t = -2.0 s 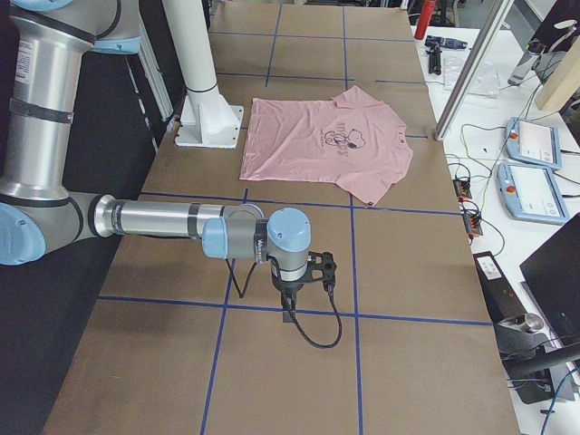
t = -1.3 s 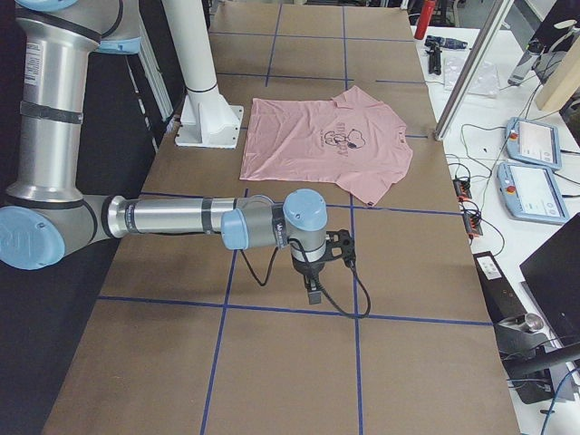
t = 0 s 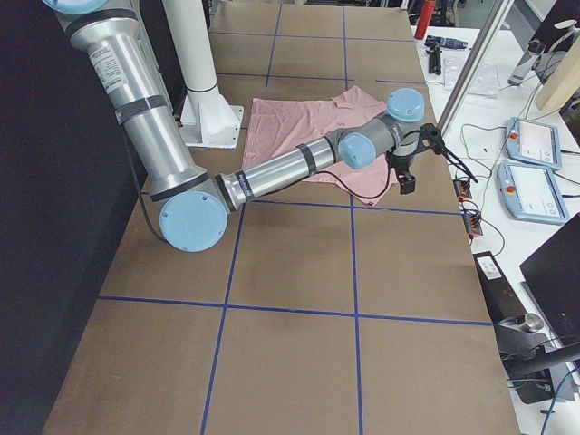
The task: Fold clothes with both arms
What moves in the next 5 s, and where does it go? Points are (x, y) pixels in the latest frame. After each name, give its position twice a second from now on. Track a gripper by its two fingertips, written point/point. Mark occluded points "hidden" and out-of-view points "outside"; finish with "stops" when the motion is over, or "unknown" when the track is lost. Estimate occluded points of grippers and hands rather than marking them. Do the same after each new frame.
robot's left gripper: outside (369, 23)/(364, 29) (368, 32)/(364, 39) (368, 33)/(364, 39) (368, 33)/(364, 40) (368, 33)/(363, 40) (368, 33)/(363, 39) (368, 33)/(363, 40) (368, 34)/(363, 41) (366, 48)/(363, 55) (358, 71)/(360, 78)
robot's right gripper: (391, 169)/(403, 192) (391, 159)/(396, 179) (380, 184)/(382, 198) (372, 193)/(374, 205) (371, 197)/(372, 207) (372, 200)/(372, 205) (376, 189)/(376, 189) (372, 153)/(372, 154) (366, 146)/(365, 150) (379, 136)/(383, 150) (384, 149)/(392, 168)

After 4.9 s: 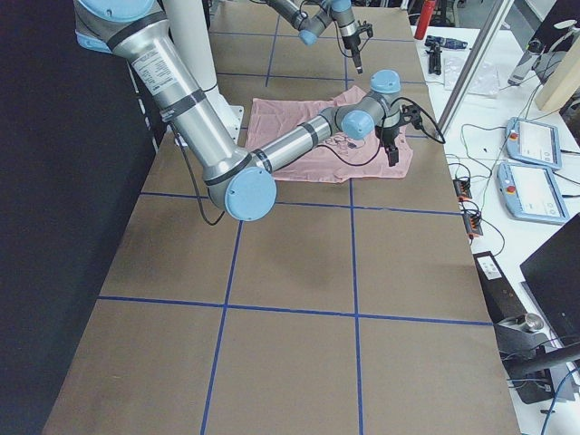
robot's left gripper: (360, 67)/(360, 74) (357, 80)/(358, 85) (357, 83)/(358, 88) (356, 86)/(356, 91) (356, 88)/(356, 91) (356, 88)/(356, 90) (355, 88)/(356, 90) (356, 89)/(356, 89) (359, 87)/(359, 87) (364, 91)/(364, 91) (367, 103)/(367, 103)

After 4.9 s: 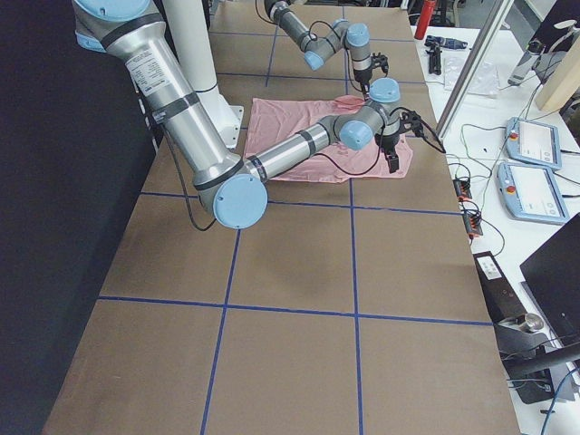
robot's left gripper: (367, 102)/(367, 102) (365, 105)/(366, 107) (347, 96)/(347, 104) (309, 90)/(307, 97) (275, 94)/(273, 101) (257, 98)/(257, 105) (255, 100)/(254, 106) stops
robot's right gripper: (385, 153)/(392, 172) (384, 151)/(391, 170) (359, 139)/(363, 159) (307, 137)/(306, 157) (263, 149)/(259, 168) (249, 156)/(246, 176) (249, 156)/(246, 176) (249, 156)/(246, 176) (249, 156)/(246, 176) (248, 157)/(245, 176) (245, 164)/(241, 179)

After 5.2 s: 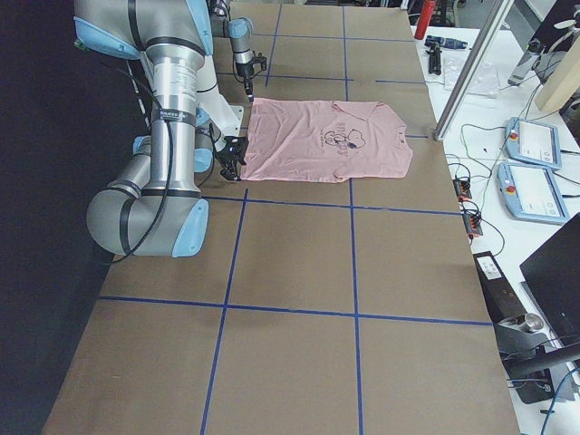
pink printed T-shirt: (329, 140) (329, 140) (329, 140) (329, 140) (330, 140) (322, 134) (313, 128) (310, 125) (321, 129) (327, 129) (331, 129)
robot's left gripper: (253, 103)/(253, 104) (252, 103)/(252, 103) (252, 102)/(252, 103) (252, 102)/(252, 102) (251, 102)/(251, 102) (250, 96)/(250, 96) (241, 55)/(241, 55) (254, 54)/(254, 54) (298, 64)/(298, 64) (324, 58)/(324, 59) (342, 70)/(342, 70)
robot's right gripper: (245, 166)/(241, 180) (245, 170)/(241, 183) (245, 173)/(241, 185) (246, 171)/(243, 180) (248, 173)/(247, 177) (253, 170)/(253, 170) (245, 130)/(245, 131) (262, 111)/(262, 111) (309, 115)/(309, 116) (342, 125)/(342, 125) (360, 137)/(360, 137)

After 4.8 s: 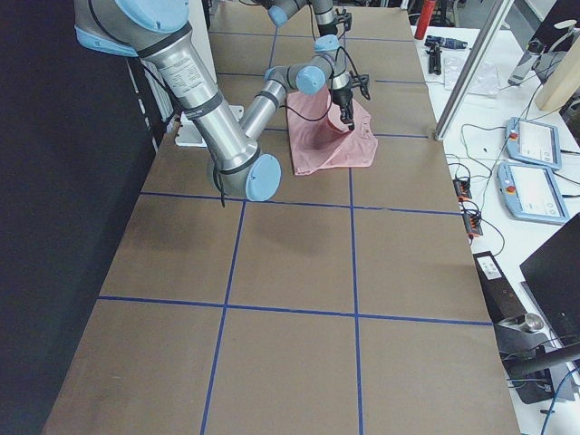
robot's left gripper: (335, 63)/(335, 64) (347, 78)/(347, 78) (349, 85)/(349, 85) (350, 81)/(349, 86) (337, 69)/(334, 78) (309, 76)/(309, 83) (293, 89)/(294, 94) (292, 93)/(292, 98) (291, 96)/(292, 100) stops
robot's right gripper: (352, 129)/(352, 130) (366, 145)/(366, 146) (370, 154)/(370, 155) (371, 152)/(371, 159) (367, 144)/(371, 159) (355, 137)/(360, 154) stops

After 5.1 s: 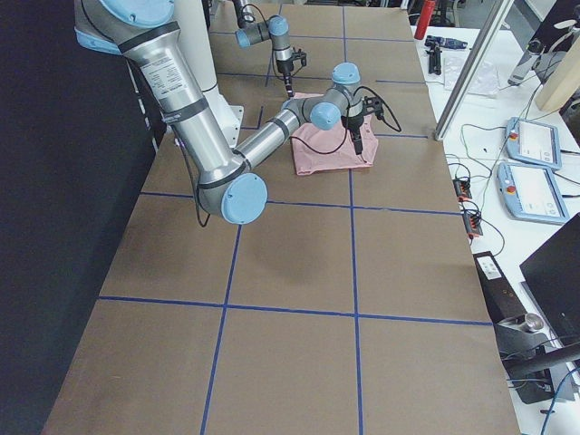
pink printed T-shirt: (333, 132) (340, 125) (347, 117) (357, 109) (367, 101) stops
robot's left gripper: (292, 98)/(292, 98) (313, 86)/(313, 86) (350, 75)/(350, 75) (390, 66)/(390, 66) (391, 56)/(389, 62) (387, 51)/(383, 62) (386, 53)/(382, 64) stops
robot's right gripper: (354, 137)/(359, 154) (354, 136)/(358, 153) (354, 135)/(358, 153) (354, 136)/(358, 153) (348, 122)/(348, 139) (344, 110)/(340, 122) (338, 115)/(335, 124) (339, 115)/(336, 124) (336, 118)/(333, 127) stops

